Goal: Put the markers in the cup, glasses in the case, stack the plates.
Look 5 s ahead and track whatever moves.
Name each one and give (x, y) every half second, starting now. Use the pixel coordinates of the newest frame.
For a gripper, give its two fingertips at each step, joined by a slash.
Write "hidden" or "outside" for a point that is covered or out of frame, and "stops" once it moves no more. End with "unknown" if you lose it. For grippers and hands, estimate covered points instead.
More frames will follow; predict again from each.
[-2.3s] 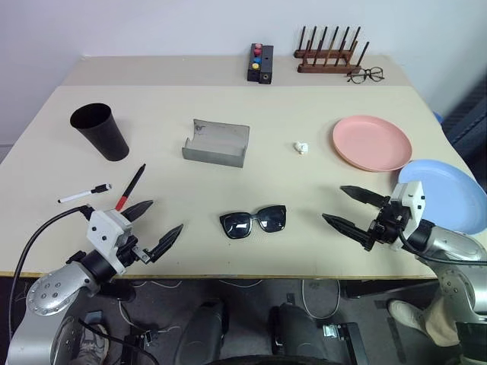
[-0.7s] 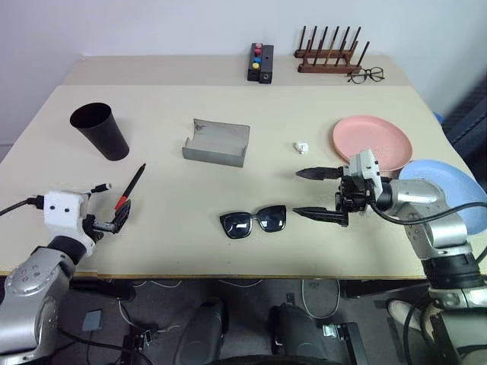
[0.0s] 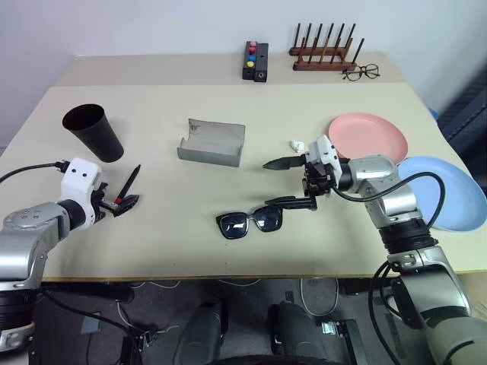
black marker with red cap: (126, 188) (127, 190) (130, 193) (140, 166) (97, 108) (8, 66) (18, 75) (27, 84) (32, 78) (42, 82) (54, 89)
left gripper: (107, 183)/(139, 196) (117, 187)/(139, 195) (129, 187)/(139, 191) (142, 160)/(146, 163) (96, 103)/(101, 105) (1, 55)/(5, 57) (8, 63)/(13, 64) (15, 71)/(21, 71) (24, 70)/(31, 70) (29, 72)/(41, 69) (33, 73)/(51, 69)
right gripper: (263, 167)/(264, 202) (257, 165)/(258, 201) (254, 164)/(256, 200) (250, 151)/(250, 187) (245, 130)/(242, 168) (240, 118)/(237, 158) (239, 110)/(235, 151) (237, 103)/(233, 144) (237, 103)/(231, 141) (239, 105)/(232, 142) (241, 108)/(233, 144)

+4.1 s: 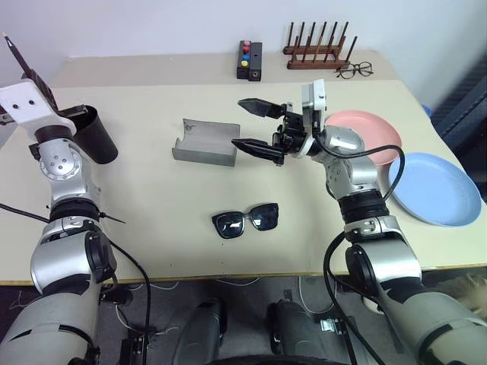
black marker with red cap: (33, 77) (44, 84) (56, 91) (83, 116) (77, 129) (80, 131) stops
left gripper: (27, 71)/(33, 70) (30, 72)/(43, 69) (34, 74)/(53, 69) (29, 75)/(67, 71) (26, 75)/(62, 74) (57, 147)/(86, 163) (80, 161)/(96, 184) (89, 165)/(96, 190) (79, 171)/(83, 196) (79, 180)/(82, 207) (83, 184)/(86, 209)
right gripper: (237, 103)/(231, 141) (239, 106)/(232, 143) (241, 109)/(234, 145) (244, 111)/(236, 145) (247, 111)/(239, 145) (247, 132)/(243, 166) (239, 161)/(240, 197) (235, 154)/(234, 191) (234, 147)/(230, 185) stops

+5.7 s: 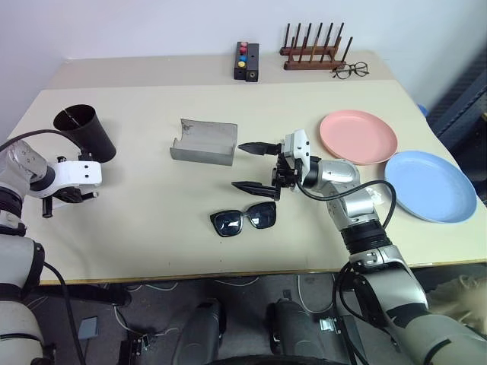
white marker with black cap: (73, 201) (94, 193) (121, 182) (119, 106) (69, 57) (31, 66) (46, 92) (52, 98) hidden hidden hidden
left gripper: (80, 195)/(83, 200) (101, 189)/(104, 193) (127, 177)/(130, 181) (120, 97)/(124, 100) (64, 46)/(70, 48) (24, 53)/(30, 54) (39, 80)/(44, 81) (46, 87)/(52, 88) (44, 92)/(63, 91) (47, 94)/(79, 89) (112, 106)/(137, 110)
right gripper: (237, 147)/(231, 183) (238, 145)/(232, 181) (240, 142)/(234, 179) (238, 132)/(232, 169) (234, 118)/(227, 156) (231, 111)/(224, 149) (232, 109)/(225, 146) (236, 100)/(228, 138) (238, 97)/(229, 134) (239, 94)/(231, 132) (247, 100)/(238, 137)

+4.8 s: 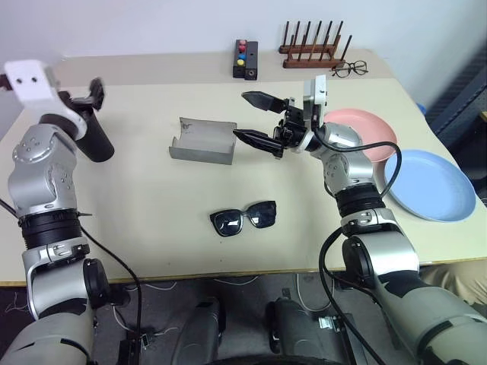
gray glasses case: (205, 142) (205, 142) (205, 142) (205, 142) (201, 132) (212, 145) (225, 161) (227, 167) stops
left gripper: (64, 90)/(99, 78) (184, 129)/(194, 158) (185, 141)/(189, 167) (183, 140)/(187, 165) (184, 148)/(188, 156) (198, 157)/(200, 163) (208, 171)/(209, 178) (209, 178)/(208, 187) (212, 164)/(211, 185) (231, 187)/(229, 212) (251, 199)/(249, 222)
right gripper: (241, 94)/(233, 132) (255, 109)/(245, 144) (265, 112)/(252, 146) (269, 111)/(255, 145) (271, 110)/(256, 143) (272, 109)/(256, 143) (274, 110)/(258, 143) (277, 110)/(261, 142) (278, 109)/(262, 142) (299, 123)/(282, 156) (330, 171)/(320, 206)

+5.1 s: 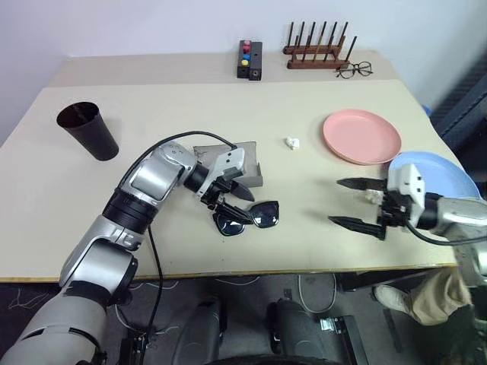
black sunglasses: (245, 220) (245, 220) (245, 220) (245, 220) (248, 220) (260, 193) (250, 167) (222, 160) (221, 165) (218, 170) (221, 179)
left gripper: (255, 201)/(253, 223) (247, 202)/(246, 224) (245, 205)/(241, 225) (252, 205)/(249, 227) (251, 211)/(251, 220) (259, 188)/(259, 195) (250, 164)/(250, 171) (224, 157)/(224, 163) (222, 162)/(222, 168) (220, 166)/(220, 172) (219, 159)/(215, 185)
right gripper: (336, 182)/(328, 217) (352, 195)/(346, 233) (349, 195)/(342, 233) (351, 198)/(342, 235) (352, 195)/(343, 232) (352, 190)/(343, 227) (346, 189)/(337, 226) (340, 188)/(332, 224) (348, 179)/(338, 216) (359, 169)/(348, 207) (359, 169)/(348, 206)

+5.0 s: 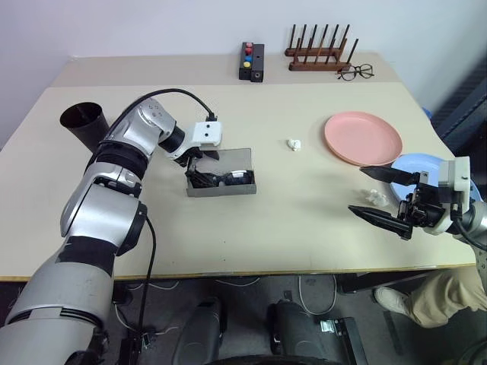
gray glasses case: (221, 173) (221, 174) (221, 174) (223, 188) (223, 196) stops
blue plate: (435, 189) (435, 189) (435, 189) (435, 189) (435, 189) (435, 189) (435, 189) (435, 189) (435, 186) (437, 184) (436, 157)
left gripper: (219, 159)/(215, 185) (225, 114)/(231, 143) (208, 137)/(210, 141) (212, 168)/(214, 172) (225, 172)/(229, 184) (267, 151)/(278, 179) (288, 150)/(297, 186) (290, 156)/(298, 193) stops
right gripper: (359, 169)/(348, 206) (354, 162)/(341, 199) (348, 160)/(336, 198) (347, 162)/(336, 200) (362, 165)/(347, 198) (399, 166)/(374, 189) (419, 185)/(392, 203) (414, 194)/(388, 212) (407, 193)/(396, 200) (408, 193)/(401, 197) (408, 166)/(401, 170)

